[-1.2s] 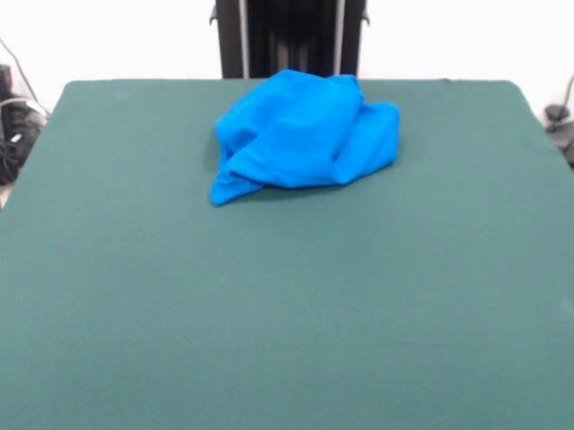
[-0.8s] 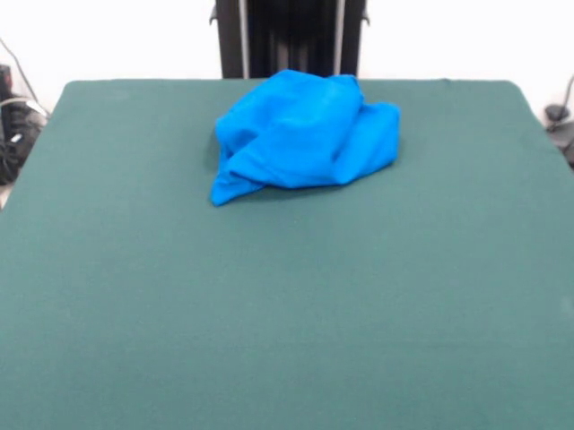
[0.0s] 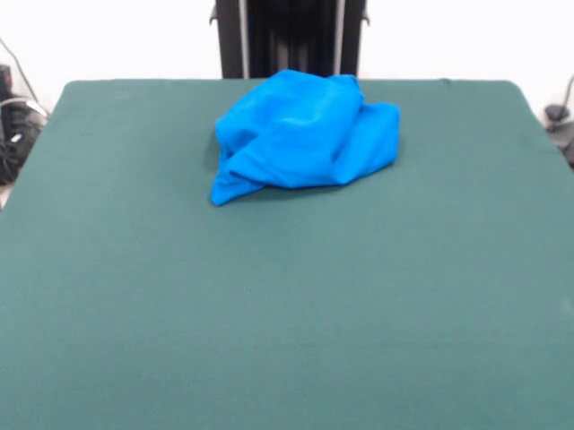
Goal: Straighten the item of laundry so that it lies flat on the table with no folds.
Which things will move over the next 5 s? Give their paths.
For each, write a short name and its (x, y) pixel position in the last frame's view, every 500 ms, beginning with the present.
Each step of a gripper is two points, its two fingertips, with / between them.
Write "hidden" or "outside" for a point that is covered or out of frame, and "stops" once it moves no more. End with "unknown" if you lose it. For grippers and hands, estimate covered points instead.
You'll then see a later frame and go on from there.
gripper: outside (149, 11)/(120, 2) (161, 31)/(132, 22) (191, 55)/(162, 46) (213, 82)/(185, 74) (244, 94)/(214, 87) (311, 74)/(280, 68) (339, 69)/(307, 63) (358, 75)/(325, 69) (377, 90)/(344, 84) (391, 107)/(360, 100)

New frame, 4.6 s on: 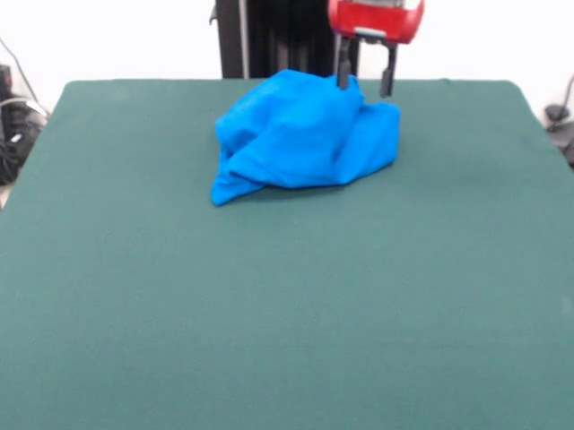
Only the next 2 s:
gripper: (384, 96)/(351, 90) (390, 109)/(360, 101) (388, 112)/(359, 104) (411, 109)/(381, 102) (420, 109)/(390, 102)

